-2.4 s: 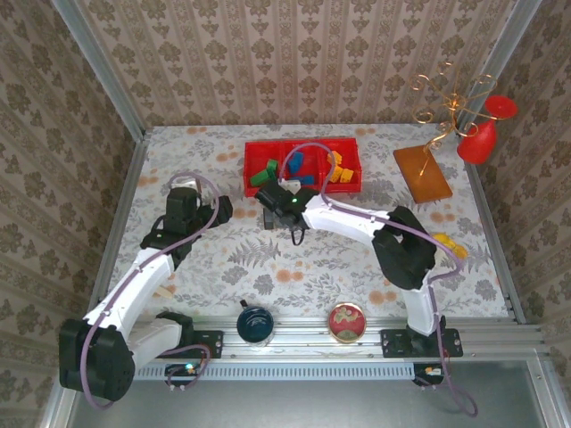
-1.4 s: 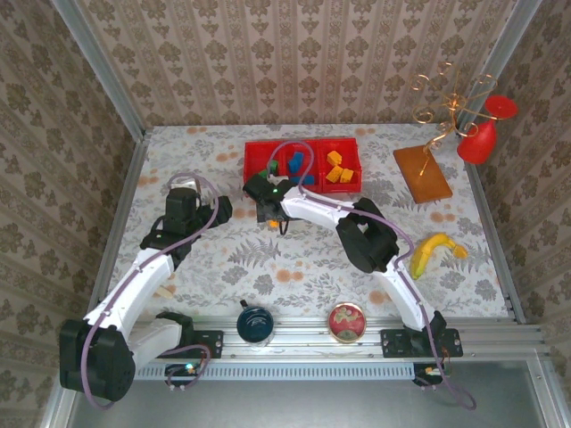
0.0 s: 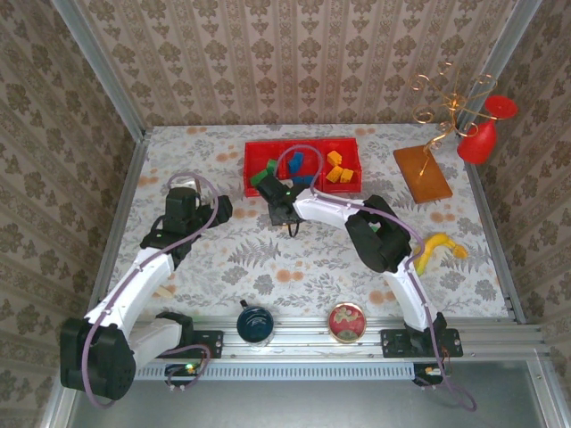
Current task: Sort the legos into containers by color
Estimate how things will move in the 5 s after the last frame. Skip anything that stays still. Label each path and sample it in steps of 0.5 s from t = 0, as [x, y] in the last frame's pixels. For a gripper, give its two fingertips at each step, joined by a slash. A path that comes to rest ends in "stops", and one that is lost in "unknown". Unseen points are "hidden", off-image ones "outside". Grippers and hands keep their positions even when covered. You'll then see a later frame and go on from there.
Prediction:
small yellow lego brick: [285, 221] hidden hidden hidden hidden hidden hidden [338, 169] stops
robot's right gripper: [281, 216]/[294, 214] [303, 190]/[317, 190] [336, 164]/[350, 165] [337, 154]/[350, 155] [335, 157]/[348, 157] [334, 159]/[349, 158] [331, 154]/[350, 153] [335, 151]/[359, 151] [348, 175]/[380, 179] [365, 205]/[398, 213] [374, 229]/[406, 239]

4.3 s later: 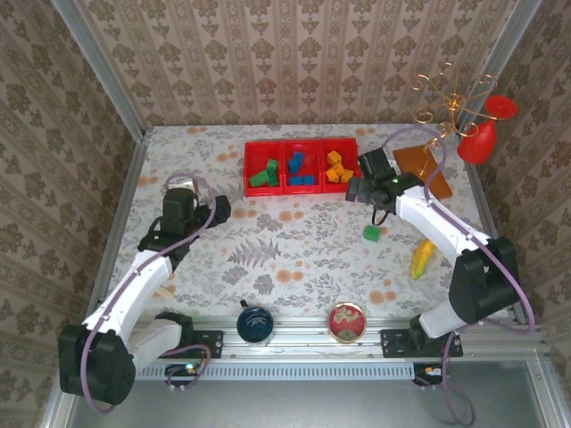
robot's right gripper: [357, 192]/[390, 198] [373, 220]/[405, 230] [372, 233]/[404, 243] [366, 238]/[396, 248] [361, 233]/[388, 242] [364, 229]/[382, 235] [368, 231]/[380, 234] [343, 211]/[355, 214] [304, 173]/[316, 173] [284, 159]/[297, 158] [275, 156]/[287, 155]

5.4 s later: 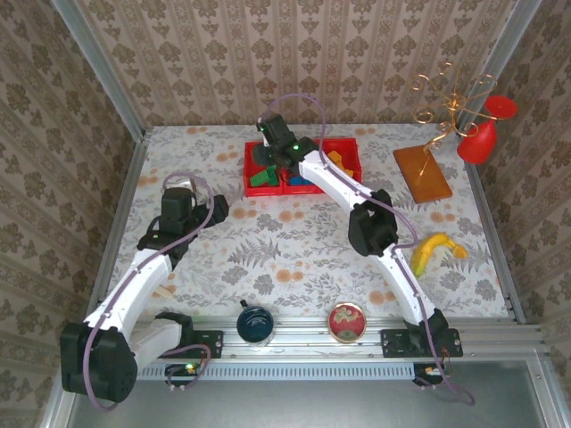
robot's left gripper: [190, 211]/[220, 201] [188, 210]/[218, 200] [181, 206]/[211, 198] [175, 205]/[207, 199] [164, 204]/[198, 198] [165, 203]/[198, 200] [166, 198]/[199, 197] [180, 203]/[209, 206] stops
robot's right gripper: [260, 153]/[271, 150] [252, 154]/[272, 148] [264, 148]/[290, 141] [319, 184]/[353, 180] [382, 204]/[417, 212] [396, 204]/[431, 211] [407, 198]/[441, 205] [405, 198]/[439, 206] [401, 198]/[435, 204] [393, 197]/[425, 201] [383, 194]/[414, 195]

